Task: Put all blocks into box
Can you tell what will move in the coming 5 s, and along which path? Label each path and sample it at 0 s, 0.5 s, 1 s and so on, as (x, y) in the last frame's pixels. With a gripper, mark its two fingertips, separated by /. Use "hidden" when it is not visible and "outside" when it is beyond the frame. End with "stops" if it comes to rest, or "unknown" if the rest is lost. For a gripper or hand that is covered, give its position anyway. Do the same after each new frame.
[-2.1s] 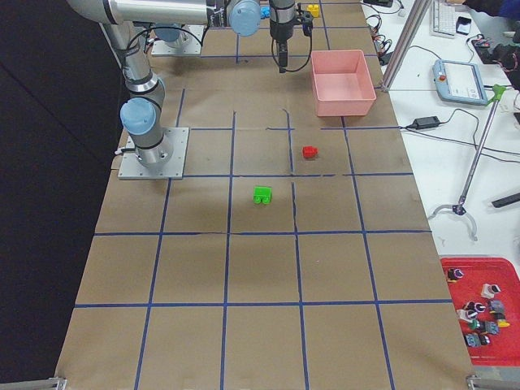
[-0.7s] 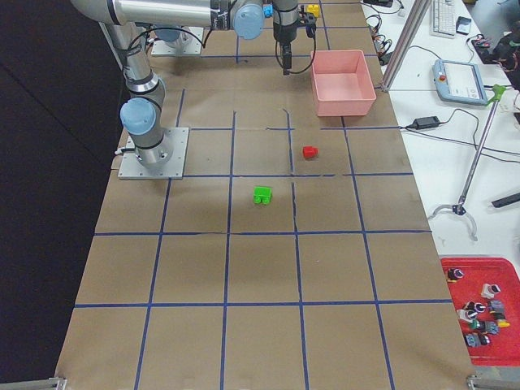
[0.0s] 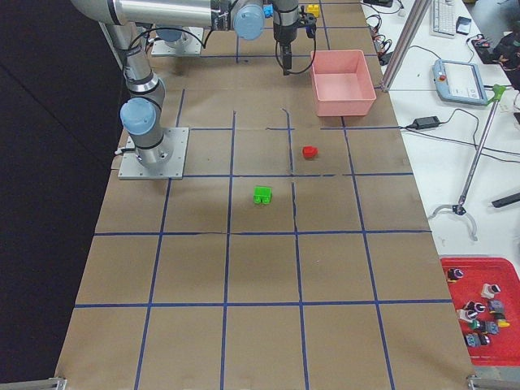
robot's left gripper: outside outside outside outside outside/(273, 5) (271, 6)/(276, 13) (271, 6)/(276, 13) (268, 8)/(273, 16) (267, 9)/(272, 15) (268, 10)/(271, 14) (271, 2)/(275, 7)
robot's right gripper: (284, 59)/(286, 75) (283, 61)/(285, 78) (283, 66)/(286, 82) (288, 96)/(295, 115) (280, 139)/(286, 160) (270, 164)/(275, 185) (263, 175)/(267, 195) (264, 183)/(268, 203) (264, 185)/(267, 205) stops

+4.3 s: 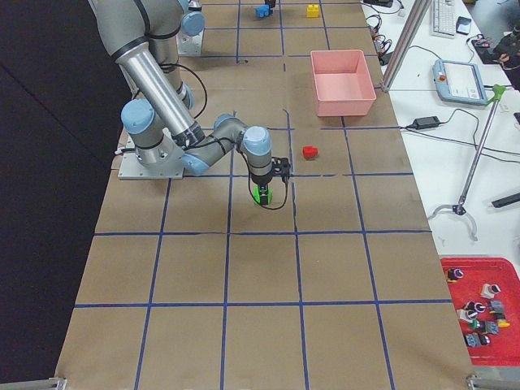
green block: (262, 195) (262, 195) (261, 196) (261, 196) (273, 189) (287, 181) (299, 162) (310, 129) (320, 96) (330, 72) (339, 66)
blue block: (264, 11) hidden hidden hidden hidden hidden (347, 59) (348, 68) (349, 77) (349, 83) (349, 83)
robot's left gripper: (267, 10)/(271, 15) (269, 6)/(273, 11) outside outside (328, 14)/(330, 19) (346, 43)/(348, 49) (352, 56)/(354, 62) (350, 46)/(354, 55) (341, 10)/(345, 19) outside outside
robot's right gripper: (264, 185)/(264, 204) (264, 187)/(265, 206) (263, 188)/(264, 206) (261, 192)/(262, 205) (266, 188)/(267, 202) (283, 181)/(285, 196) (305, 161)/(310, 175) (317, 127)/(325, 140) (319, 91)/(327, 103) (331, 63)/(339, 74) (336, 61)/(344, 71)

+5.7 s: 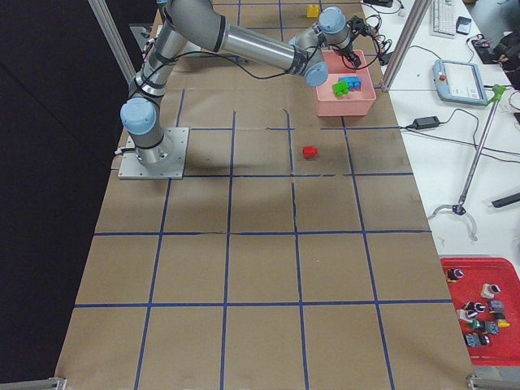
red block: (310, 152) (310, 152) (310, 152) (310, 152) (310, 152) (310, 152) (310, 152) (310, 152) (316, 148) (329, 136) (342, 125)
yellow block: (313, 11) (313, 11) (313, 11) (313, 9) (315, 3) (321, 9) (330, 26) (338, 43) (342, 53) hidden hidden
robot's left gripper: outside/(313, 5) (312, 10)/(314, 18) (312, 13)/(314, 17) (313, 12)/(314, 15) (314, 4)/(315, 7) outside (337, 16)/(337, 19) (339, 46)/(340, 50) (350, 50)/(351, 58) (352, 41)/(355, 52) (337, 12)/(341, 23)
robot's right gripper: (343, 52)/(357, 66) (345, 51)/(358, 64) (345, 63)/(356, 78) (338, 98)/(347, 112) (320, 125)/(325, 140) (311, 135)/(314, 151) (309, 136)/(313, 153) (304, 140)/(307, 157) (303, 143)/(305, 159) (304, 150)/(305, 156) (317, 144)/(318, 150)

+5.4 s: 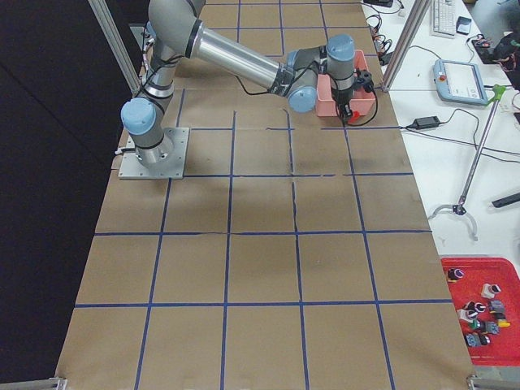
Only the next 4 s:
red block: (352, 116) (357, 72) (357, 75) (357, 81) (357, 87) stops
robot's left gripper: outside/(321, 2) outside outside stops
robot's right gripper: (340, 121)/(343, 127) (349, 75)/(353, 80) (345, 60)/(350, 64) (346, 53)/(356, 63) (346, 50)/(360, 62) (339, 51)/(351, 64) (305, 41)/(313, 56) (277, 47)/(282, 63) (265, 54)/(269, 69)

